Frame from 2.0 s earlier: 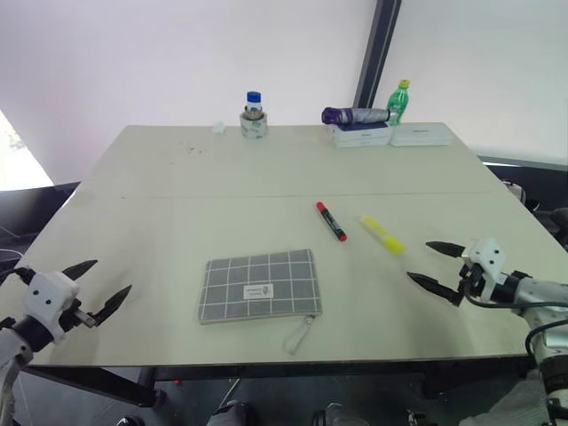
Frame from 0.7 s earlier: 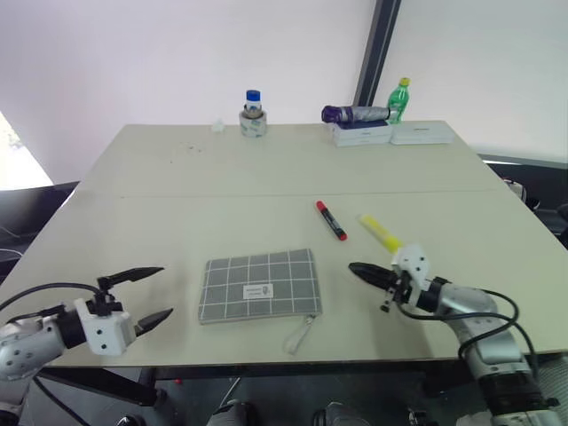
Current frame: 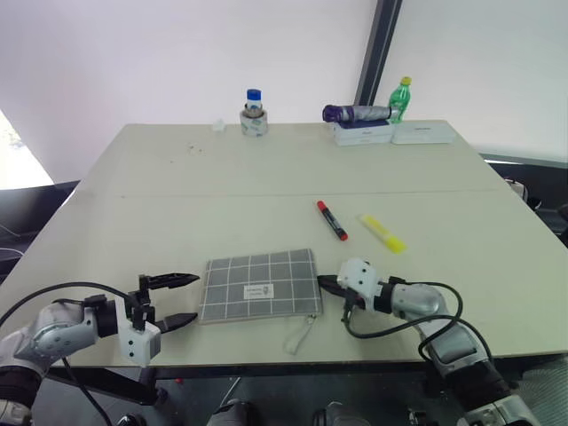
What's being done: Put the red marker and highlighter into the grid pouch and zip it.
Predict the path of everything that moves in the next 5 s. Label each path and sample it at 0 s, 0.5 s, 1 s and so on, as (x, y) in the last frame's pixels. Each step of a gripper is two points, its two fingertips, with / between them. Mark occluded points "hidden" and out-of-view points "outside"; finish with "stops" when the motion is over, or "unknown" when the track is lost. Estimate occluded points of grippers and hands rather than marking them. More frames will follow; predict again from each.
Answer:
gray grid pouch: (260, 286) (263, 283) (262, 285) (260, 287) (259, 285) (254, 282) (237, 258) (241, 256) (243, 253) (250, 249) (257, 248)
left gripper: (201, 278)/(198, 314) (211, 276)/(210, 313) (210, 277)/(211, 314) (219, 279)/(217, 316) (225, 296)/(222, 312) (222, 302)/(218, 309) (209, 274)/(209, 281) (212, 272)/(212, 279) (218, 270)/(218, 277) (227, 261)/(227, 268) (231, 256)/(232, 263)
right gripper: (316, 276)/(315, 280) (308, 274)/(308, 277) (304, 261)/(303, 272) (296, 258)/(296, 274) (294, 258)/(294, 274) (321, 246)/(314, 267) (321, 249)/(301, 270) (296, 257)/(285, 266) (276, 257)/(272, 261) (250, 274)/(249, 278) (239, 280)/(238, 285)

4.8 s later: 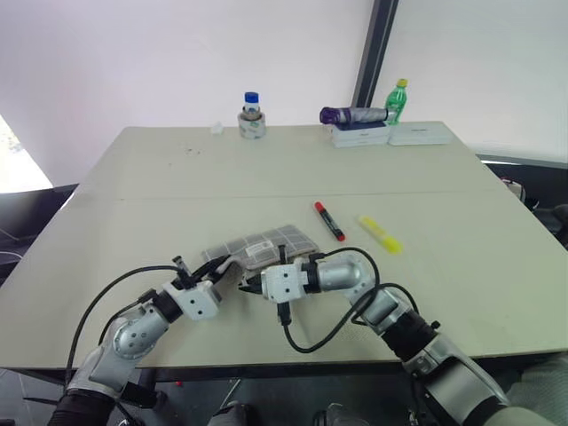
gray grid pouch: (259, 250) (254, 245) (246, 237) (233, 233) (217, 230) (222, 221) (234, 219) (245, 227) (247, 226) (249, 224) (249, 230)
yellow highlighter: (382, 234) (382, 234) (382, 234) (382, 234) (382, 234) (382, 234) (382, 234) (383, 234) (387, 230) (328, 234) (302, 239)
left gripper: (231, 255)/(233, 262) (231, 258)/(232, 265) (223, 251)/(224, 258) (211, 247)/(213, 254) (199, 243)/(202, 250) (200, 235)/(204, 241) (208, 235)/(212, 241) (214, 242)/(219, 248) (212, 243)/(217, 248) (213, 239)/(218, 245) (217, 243)/(220, 249)
right gripper: (240, 283)/(238, 288) (239, 275)/(237, 280) (280, 250)/(275, 271) (297, 230)/(290, 261) (288, 223)/(278, 253) (323, 224)/(307, 247) (376, 226)/(354, 241) (391, 233)/(374, 241) (391, 233)/(382, 238) (339, 235)/(330, 247) (315, 239)/(306, 253)

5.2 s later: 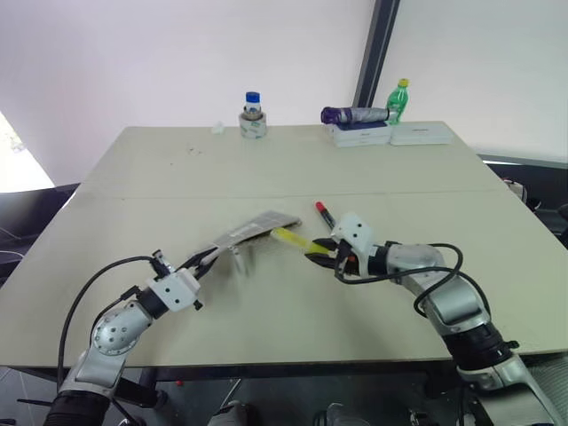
gray grid pouch: (249, 235) (259, 248) (265, 254) (265, 250) (259, 245) (256, 246) (257, 245) (262, 244) (265, 244) (271, 247) (280, 248)
red marker: (331, 221) (331, 221) (331, 221) (331, 221) (331, 221) (331, 221) (330, 217) (326, 218) (301, 256) (277, 253) (276, 251)
yellow highlighter: (300, 242) (281, 255) (277, 257) (272, 243) (265, 240) (262, 240) (263, 240) (267, 239) hidden hidden (280, 241)
left gripper: (218, 247)/(222, 253) (237, 259)/(237, 267) (238, 258)/(239, 266) (231, 255)/(233, 261) (220, 253)/(223, 259) (219, 255)/(222, 261) (221, 254)/(224, 260) (226, 250)/(229, 257) (234, 249)/(236, 256) (242, 255)/(242, 262) (248, 257)/(248, 264)
right gripper: (312, 241)/(304, 255) (281, 248)/(284, 263) (278, 241)/(275, 274) (303, 226)/(294, 267) (339, 219)/(322, 248) (338, 224)/(323, 239) (342, 226)/(332, 233) (345, 227)/(340, 235) (323, 254)/(320, 266) (293, 241)/(293, 259) (295, 225)/(296, 271)

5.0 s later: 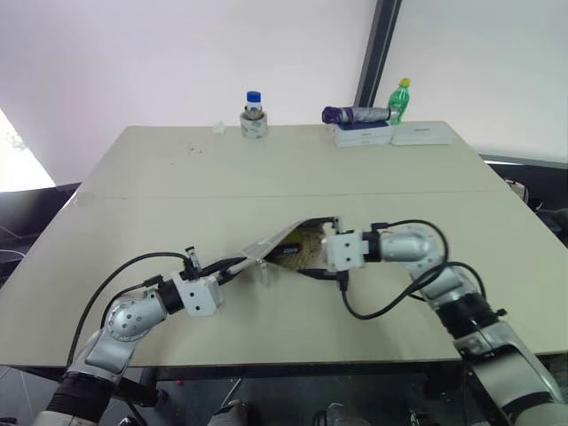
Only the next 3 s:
gray grid pouch: (280, 248) (282, 243) (288, 247) (284, 256) (287, 263) stops
red marker: (276, 251) (280, 242) (289, 244) hidden hidden hidden hidden
left gripper: (248, 257)/(248, 264) (251, 253)/(252, 260) (258, 254)/(259, 261) (255, 263)/(255, 271) (234, 261)/(240, 281) (167, 256)/(192, 287) (110, 264)/(145, 287)
right gripper: (295, 225)/(296, 271) (310, 296)/(301, 328) (273, 263)/(252, 280) (296, 278)/(291, 285) (347, 265)/(341, 279) (368, 250)/(357, 278) (386, 243)/(375, 272)

